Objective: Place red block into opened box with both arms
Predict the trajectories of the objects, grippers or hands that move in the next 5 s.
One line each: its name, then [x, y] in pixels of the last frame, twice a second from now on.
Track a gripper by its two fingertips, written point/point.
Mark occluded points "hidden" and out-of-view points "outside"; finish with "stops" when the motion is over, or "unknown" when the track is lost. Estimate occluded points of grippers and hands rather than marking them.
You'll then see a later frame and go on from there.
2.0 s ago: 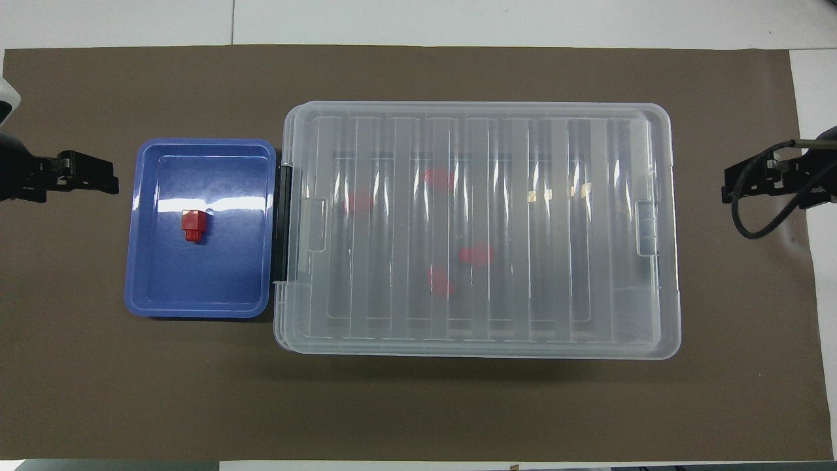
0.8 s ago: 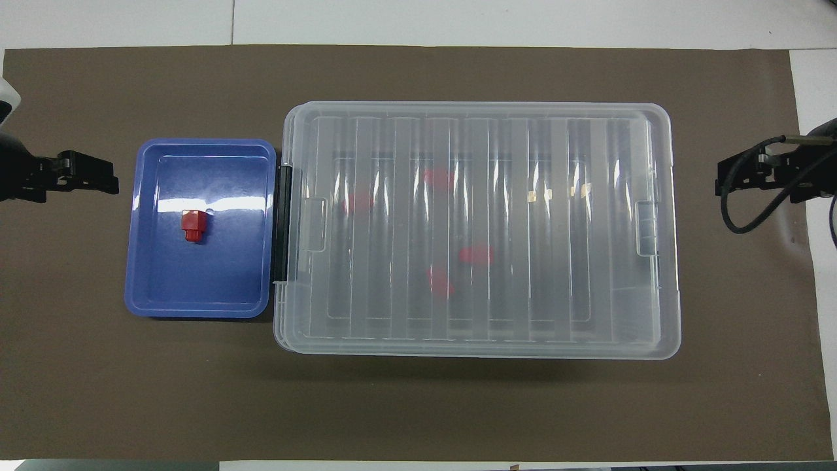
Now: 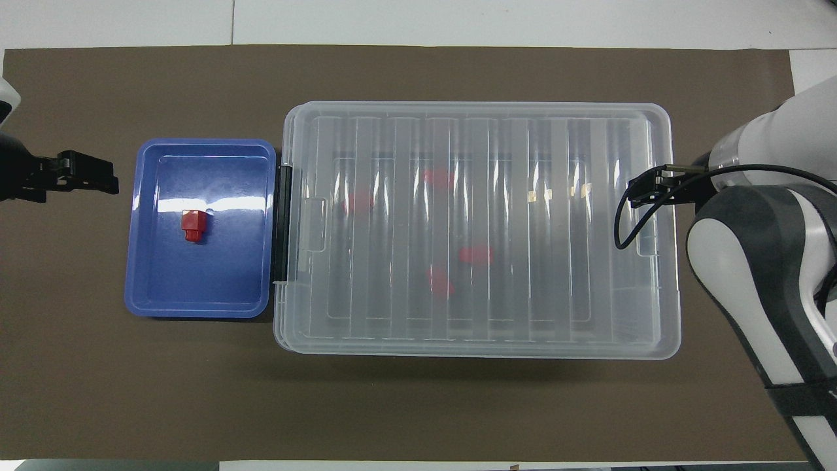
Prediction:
clear ribbed plastic lid: [479, 229] [479, 229] [479, 229] [501, 230] [527, 230] [555, 231] [575, 231] [589, 232] [599, 232] [601, 232] [607, 232]
red block: [194, 225] [194, 225] [194, 225] [194, 225] [194, 225] [194, 225] [194, 225] [194, 225] [195, 225] [187, 221] [183, 200]
robot's left gripper: [107, 182]/[38, 191] [107, 182]/[38, 191] [107, 182]/[38, 191] [107, 184]/[38, 192] [109, 180]/[41, 189] [145, 178]/[85, 185] [190, 195]/[140, 200] [207, 216]/[168, 219] [201, 224]/[184, 225] [182, 219]/[164, 221] [188, 198]/[165, 202]
robot's right gripper: [695, 210]/[637, 205] [693, 223]/[637, 220] [708, 232]/[653, 230] [729, 232]/[674, 232] [759, 233]/[704, 234] [788, 234]/[733, 237] [810, 234]/[755, 239] [822, 236]/[767, 241] [834, 237]/[779, 243] outside/[782, 243] outside/[788, 245]

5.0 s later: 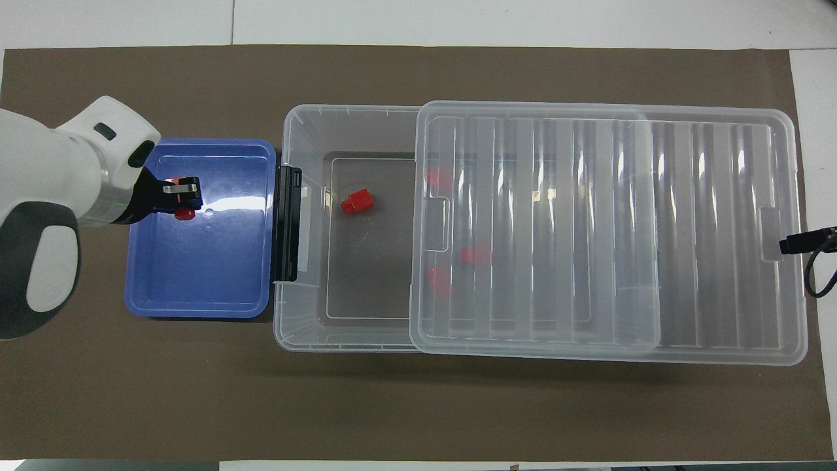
clear ribbed plastic lid: [607, 232] [609, 232] [609, 232] [609, 232] [609, 232] [609, 232] [609, 232] [609, 232] [609, 232] [608, 232] [588, 231]
red block: [183, 199] [296, 229] [355, 247] hidden hidden hidden [370, 271] stops
robot's left gripper: [195, 198]/[172, 202] [301, 228]/[280, 232] [357, 245]/[337, 249] [372, 256]/[354, 260] [377, 262]/[360, 266] [386, 262]/[357, 269] [383, 259]/[334, 271] [356, 257]/[299, 273] [272, 228]/[213, 241] [185, 196]/[125, 207] [147, 174]/[86, 188]
robot's right gripper: outside/[788, 245] outside/[794, 243] outside/[788, 219] [827, 198]/[760, 205] [829, 201]/[762, 208] [831, 200]/[763, 206] [835, 197]/[767, 202] [832, 200]/[809, 202] outside [811, 222]/[810, 222] [784, 220]/[784, 220]

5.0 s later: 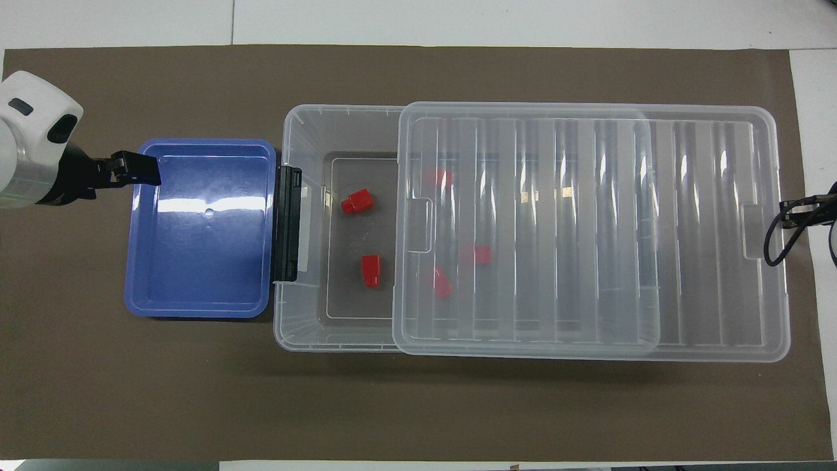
clear ribbed plastic lid: [590, 232] [572, 230] [530, 230] [515, 230] [501, 230] [494, 230] [490, 230] [481, 230] stops
robot's left gripper: [150, 174]/[89, 188] [125, 175]/[61, 189] [119, 177]/[54, 191] [119, 178]/[54, 192] [120, 180]/[54, 194] [116, 187]/[49, 200] stops
robot's right gripper: [787, 220]/[786, 220] [756, 218]/[755, 218] [724, 219]/[724, 219] [709, 220]/[709, 220] [694, 220]/[694, 220] [690, 220]/[689, 220] [684, 221]/[684, 221] [676, 223]/[675, 223] [679, 222]/[679, 222] [721, 213]/[720, 213] [785, 227]/[751, 222]

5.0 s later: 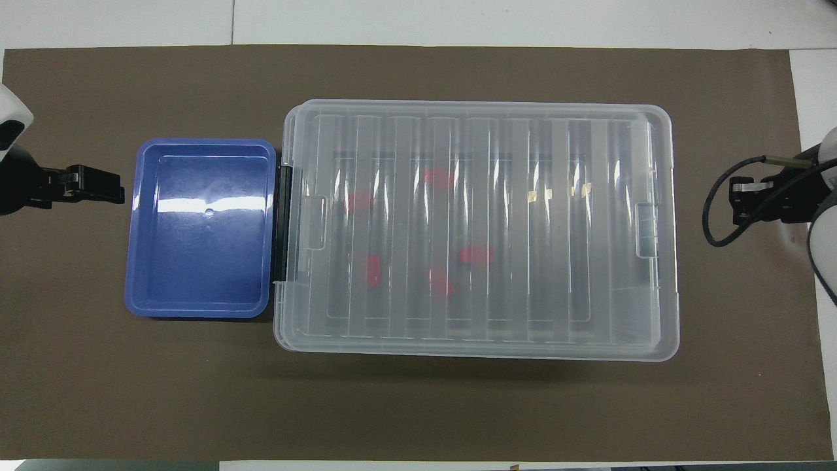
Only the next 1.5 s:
robot's right gripper: [781, 228]/[753, 223] [823, 217]/[751, 212] [819, 212]/[747, 207] [814, 212]/[743, 208]

